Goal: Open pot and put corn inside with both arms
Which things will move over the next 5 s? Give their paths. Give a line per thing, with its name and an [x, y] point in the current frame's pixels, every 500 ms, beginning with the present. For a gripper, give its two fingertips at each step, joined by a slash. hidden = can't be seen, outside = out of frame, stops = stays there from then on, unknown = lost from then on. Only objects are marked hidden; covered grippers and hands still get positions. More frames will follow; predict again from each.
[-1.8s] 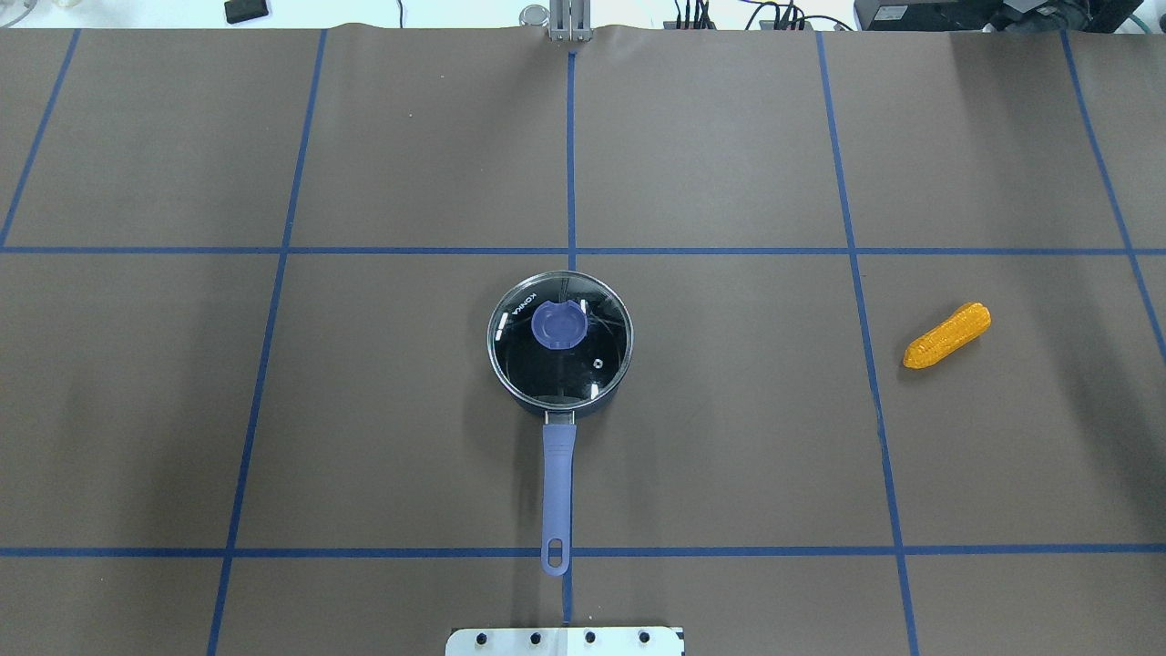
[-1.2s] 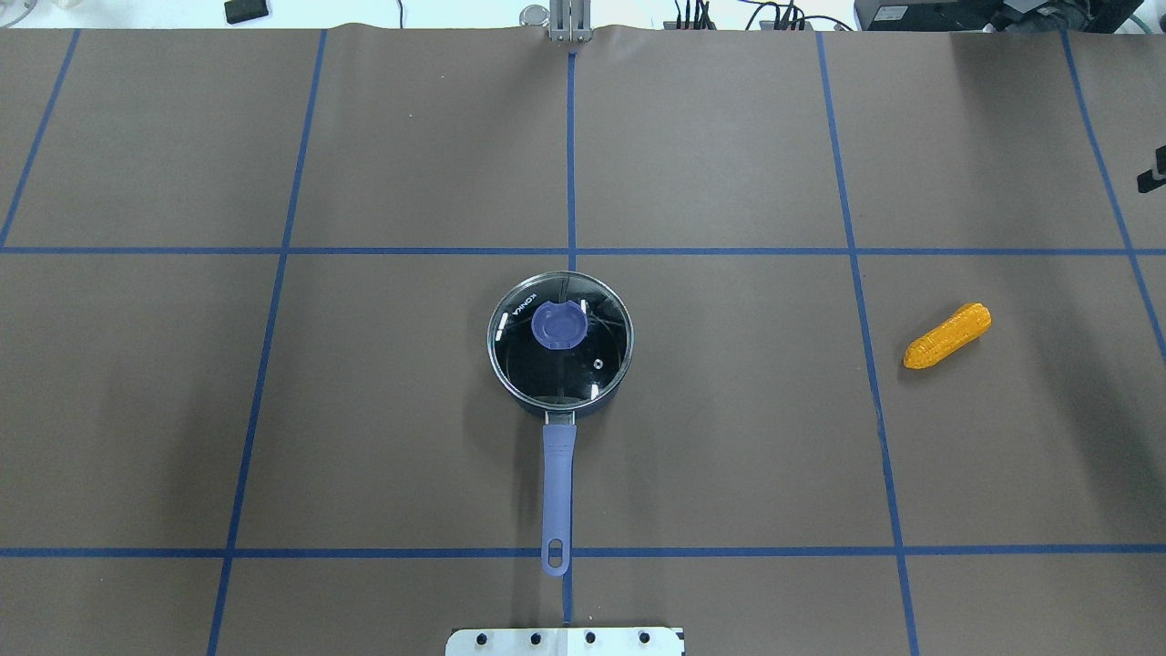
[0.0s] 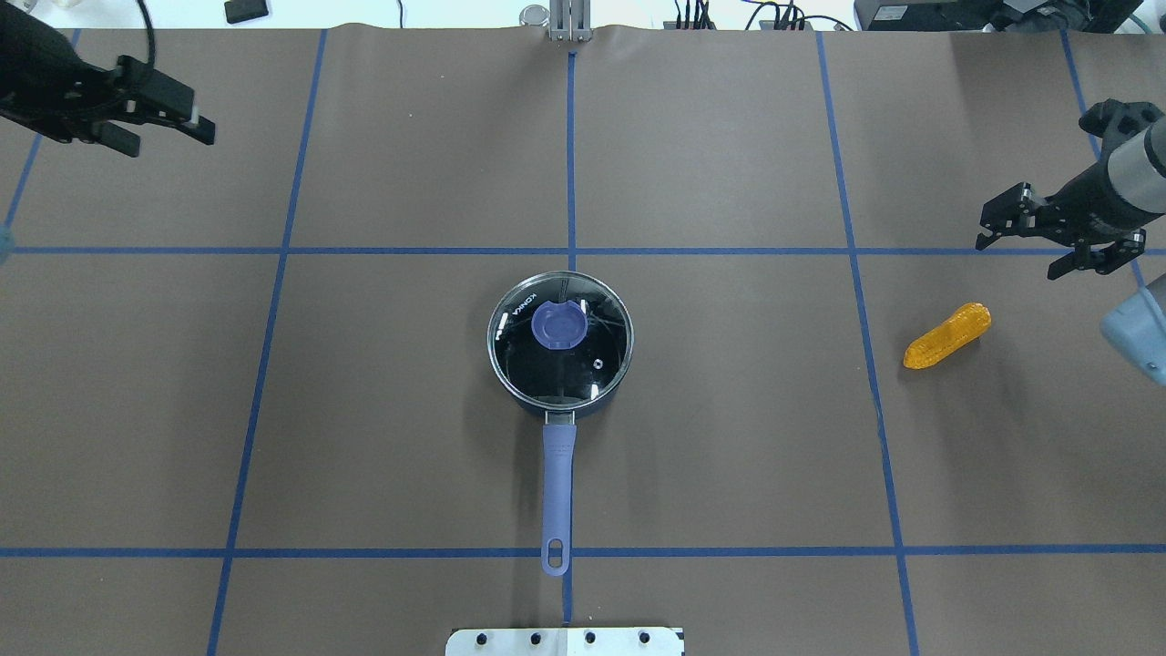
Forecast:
yellow corn cob: [947, 335] [947, 335] [947, 335] [947, 335] [946, 335] [937, 336] [931, 337] [921, 318] [923, 302] [920, 281] [916, 264]
robot's left gripper: [138, 146]/[209, 135] [299, 176]/[383, 162] [425, 194]/[510, 178] [470, 202]/[553, 187] [484, 204]/[567, 189] [487, 203]/[569, 189] [491, 214]/[571, 202] [496, 229]/[575, 219] [508, 267]/[584, 261] [519, 309]/[594, 307] [518, 324]/[590, 323]
robot's right gripper: [980, 246]/[1048, 272] [963, 288]/[1030, 315] [942, 316]/[1009, 340] [932, 322]/[997, 343] [925, 318]/[986, 338] [919, 314]/[960, 329] [917, 311]/[942, 321] [912, 295]/[935, 304] [916, 273]/[939, 283] [909, 247]/[932, 258] [908, 239]/[931, 250]

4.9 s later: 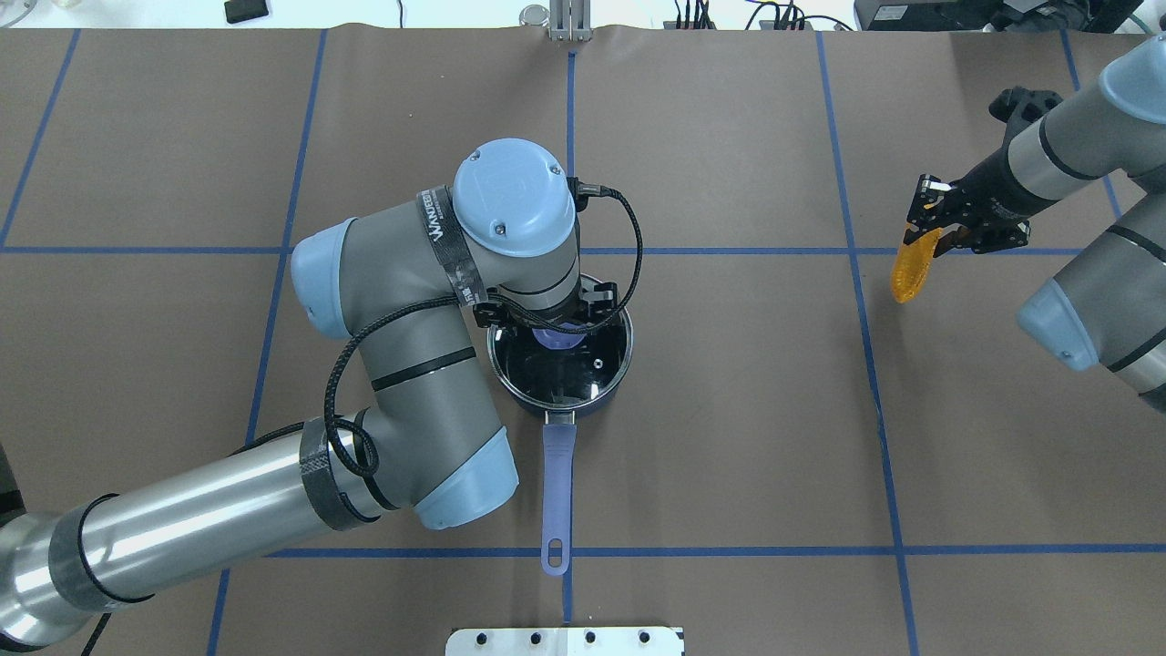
glass lid with blue knob: [559, 339] [559, 339] [559, 339] [545, 322] [452, 313] [334, 308] [219, 303] [192, 319] [164, 335] [138, 350] [138, 350]
yellow corn cob: [916, 264] [916, 264] [916, 264] [907, 249] [844, 248] [764, 254] [687, 261] [648, 301] [610, 341] [573, 378] [565, 361]
robot's left gripper: [516, 322]/[590, 321] [522, 325]/[590, 325] [531, 326]/[585, 326] [527, 308]/[581, 310] [428, 288]/[482, 295] [298, 281]/[349, 293] [184, 285]/[231, 300] [128, 312]/[173, 329] [104, 330]/[147, 347] stops
robot's right gripper: [908, 240]/[931, 250] [909, 240]/[932, 251] [909, 240]/[932, 251] [901, 230]/[925, 241] [869, 201]/[893, 214] [779, 209]/[804, 224] [679, 238]/[706, 251] [616, 277]/[644, 290] [582, 321]/[608, 331] [569, 352]/[595, 361] [553, 346]/[589, 358]

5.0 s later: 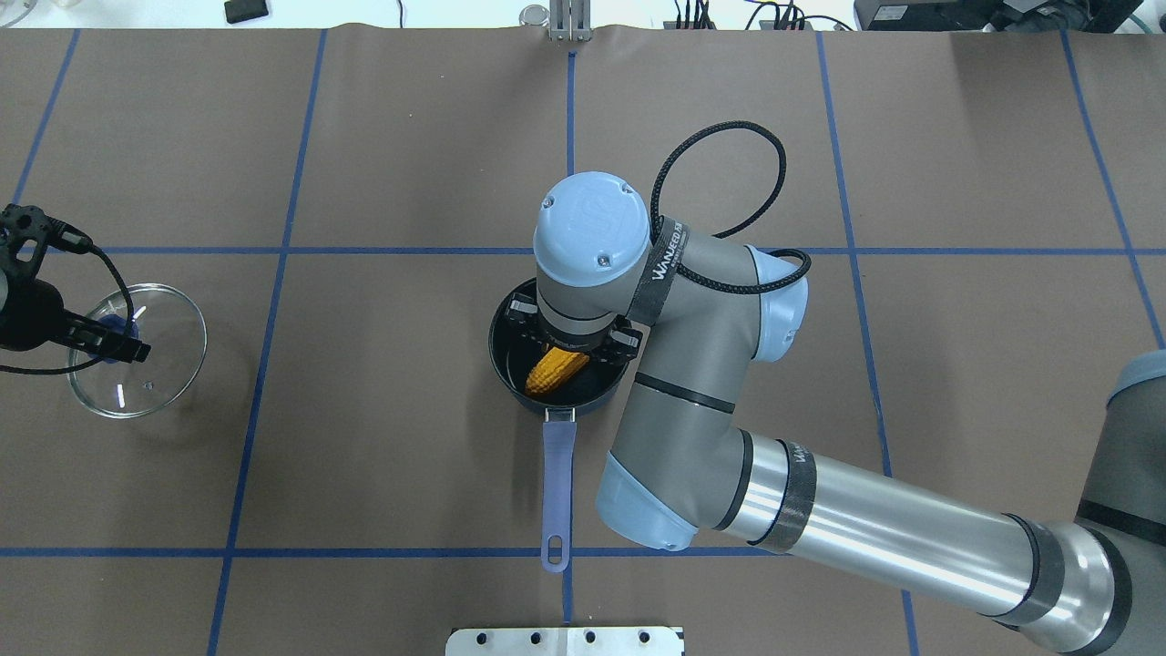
glass lid with blue knob: [138, 350] [146, 347] [157, 343] [162, 341] [167, 338] stops
robot's left gripper: [101, 335]/[143, 351] [107, 333]/[148, 349] [124, 327]/[165, 342] [130, 324]/[171, 339] [135, 320]/[176, 335] [136, 316]/[182, 333] [117, 292]/[174, 311] [22, 237]/[75, 254] outside outside outside
robot's right gripper: [553, 346]/[589, 357] [542, 300]/[612, 322] [559, 251]/[633, 276] [561, 240]/[635, 264] [561, 238]/[636, 263] [564, 236]/[638, 259] [592, 197]/[666, 221] [742, 125]/[817, 136] [895, 103]/[969, 110] [1055, 134]/[1129, 135] [1144, 165]/outside

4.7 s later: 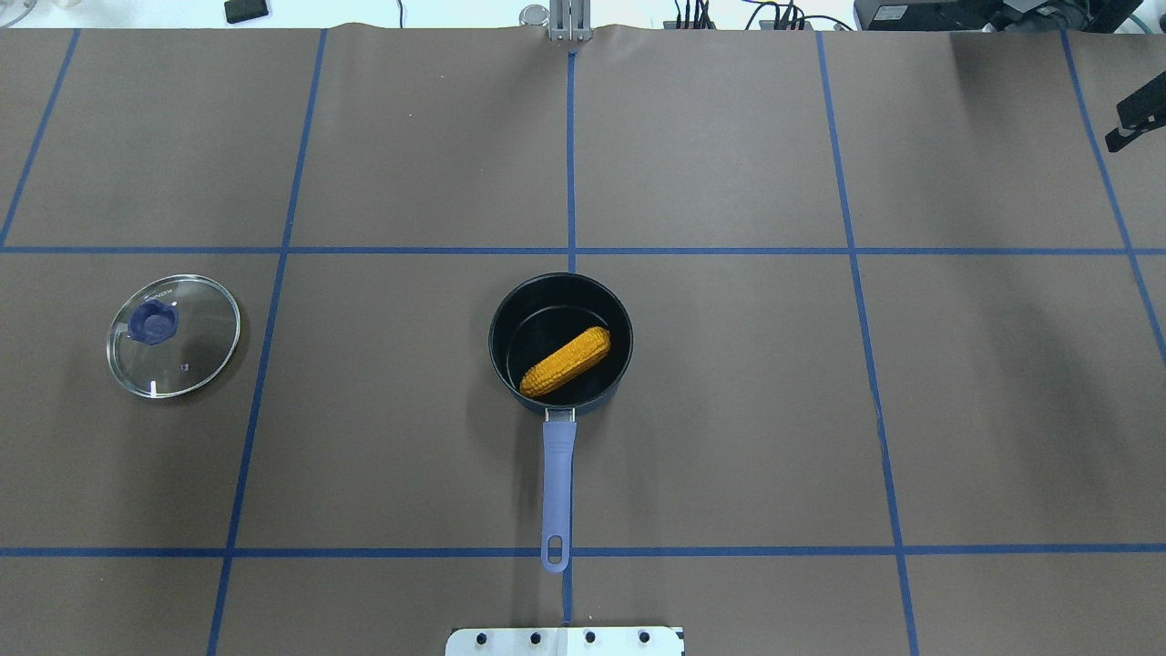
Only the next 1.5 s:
robot's right gripper: [1108, 146]/outside [1154, 171]/outside [1164, 193]/outside outside

